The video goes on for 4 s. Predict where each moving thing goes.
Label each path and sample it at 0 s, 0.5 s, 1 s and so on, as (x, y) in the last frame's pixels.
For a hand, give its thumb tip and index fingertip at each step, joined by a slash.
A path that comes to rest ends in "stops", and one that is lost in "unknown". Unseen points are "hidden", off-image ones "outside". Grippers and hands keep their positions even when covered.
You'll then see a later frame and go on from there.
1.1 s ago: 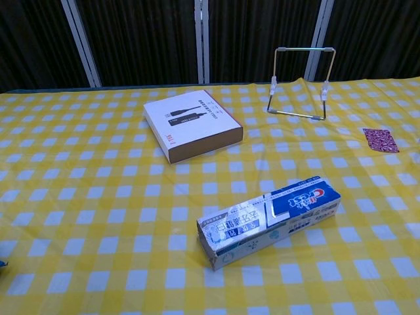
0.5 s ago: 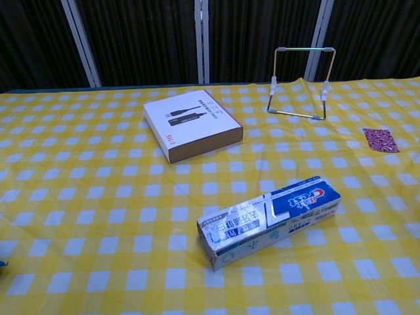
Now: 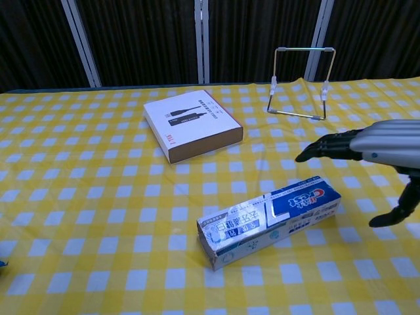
Crest toothpaste box: (269, 222) (269, 222) (267, 209) (294, 140) (340, 72) (367, 39) (382, 14) (350, 105) (308, 179)
blue and white toothpaste tube: hidden hidden hidden hidden hidden (293, 139) (282, 139) (268, 136) (272, 136)
five-fingered robot hand: (371, 224)/(297, 160) (303, 225)/(248, 183) (290, 210)/(255, 179) (317, 141)/(284, 112) (370, 63)/(325, 45) (400, 33)/(348, 25) outside (393, 101)/(346, 60) (362, 177)/(301, 114)

